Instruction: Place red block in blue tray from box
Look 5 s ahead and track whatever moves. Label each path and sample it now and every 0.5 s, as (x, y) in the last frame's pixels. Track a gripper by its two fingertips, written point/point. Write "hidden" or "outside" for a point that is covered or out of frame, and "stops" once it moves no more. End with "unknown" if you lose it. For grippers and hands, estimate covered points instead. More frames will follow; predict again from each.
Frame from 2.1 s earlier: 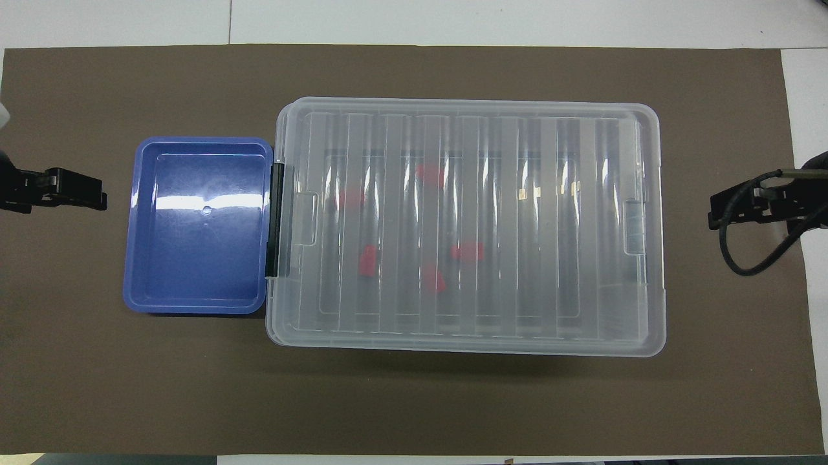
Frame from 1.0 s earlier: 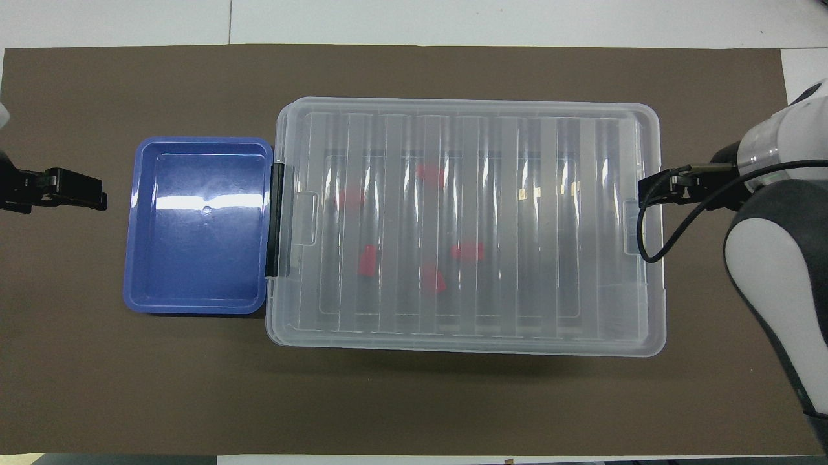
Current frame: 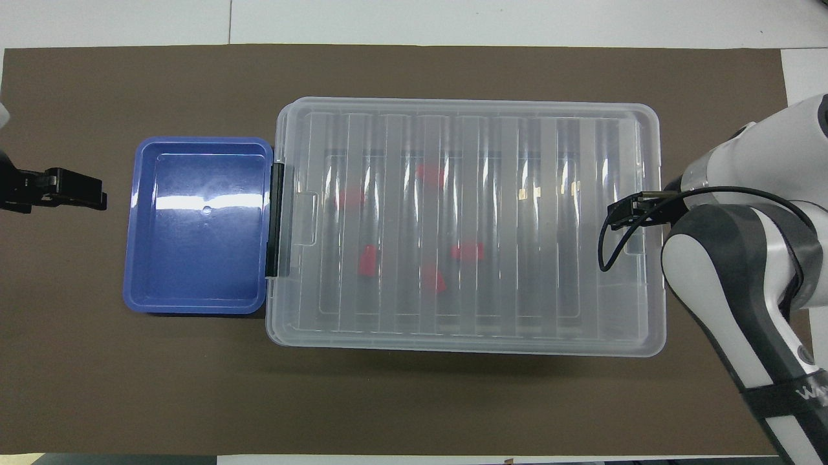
clear plastic box lid: (468, 226) (487, 226) (521, 226) (550, 225) (572, 224) (575, 223) stops
robot's left gripper: (93, 198)/(22, 202) (93, 198)/(22, 202) (94, 201)/(22, 204) (100, 201)/(29, 204) (155, 208)/(85, 205) (285, 223)/(221, 223) (343, 233)/(286, 233) (366, 232)/(315, 232) (372, 248)/(323, 248) (388, 258)/(341, 256) (385, 259)/(349, 258)
robot's right gripper: (673, 224)/(619, 222) (691, 232)/(636, 230) (732, 227)/(677, 228) (762, 221)/(706, 226) (788, 221)/(731, 228) (794, 221)/(736, 229) (800, 221)/(741, 229) (806, 222)/(748, 230) (811, 220)/(752, 229) (817, 221)/(758, 231) (820, 221)/(760, 231)

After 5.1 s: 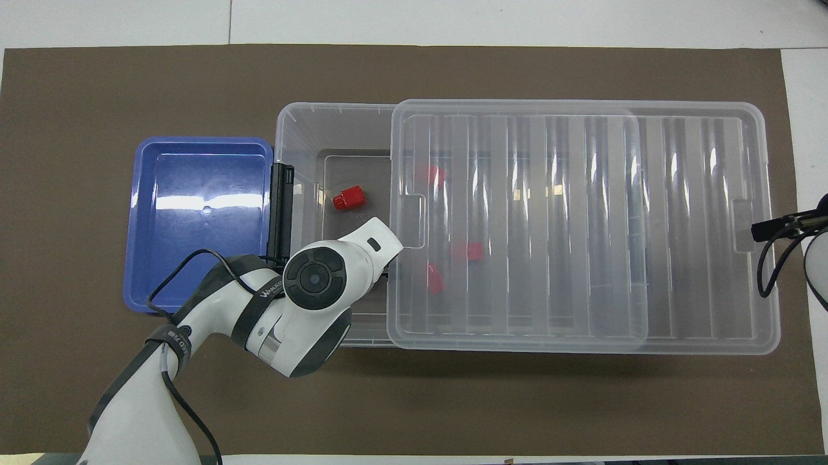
clear plastic box lid: (580, 226) (585, 226) (589, 227) (591, 227) (591, 227) (591, 227) (591, 227) (591, 227) (590, 227) (565, 227) (518, 225)
red block: hidden hidden hidden (251, 225) (190, 214) (190, 224) (202, 235) stops
robot's left gripper: (385, 261)/(351, 259) (376, 254)/(359, 255) (351, 249)/(331, 252) (267, 229)/(246, 233) (183, 222)/(163, 224) (211, 228)/(194, 230) (216, 239)/(194, 241) (214, 224)/(166, 230) (173, 192)/(113, 198) (125, 186)/(55, 193) (85, 201)/(13, 205)
robot's right gripper: (820, 221)/(761, 231) (827, 222)/(768, 232) outside/(771, 232) outside/(774, 223) (772, 202)/(705, 208) (720, 215)/(652, 217) (726, 216)/(659, 217) outside/(823, 218) (810, 219)/(810, 219) (759, 212)/(759, 212) (711, 209)/(711, 209)

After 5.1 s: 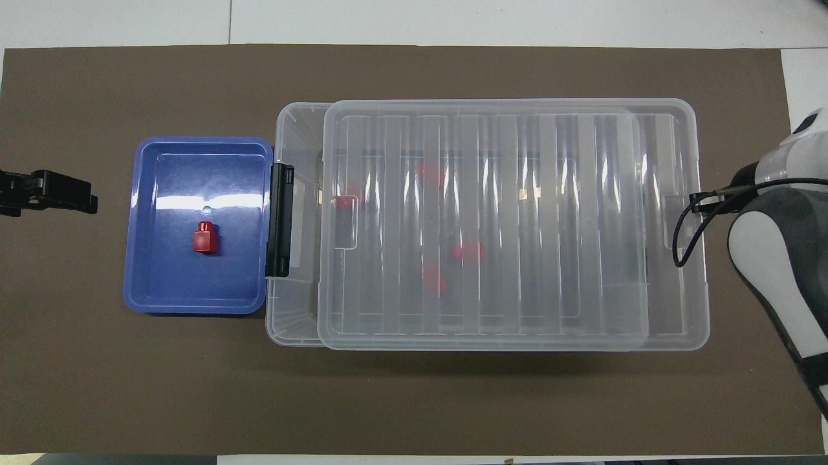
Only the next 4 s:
clear plastic box lid: (512, 225) (485, 225) (472, 226) (466, 226) (457, 225) stops
robot's right gripper: (704, 209)/(703, 209) (677, 211)/(676, 211) (666, 215)/(665, 215) (679, 218)/(659, 219) (731, 209)/(670, 212) (775, 227)/(706, 230) (779, 229)/(710, 231) (773, 224)/(706, 225) (782, 219)/(713, 220)

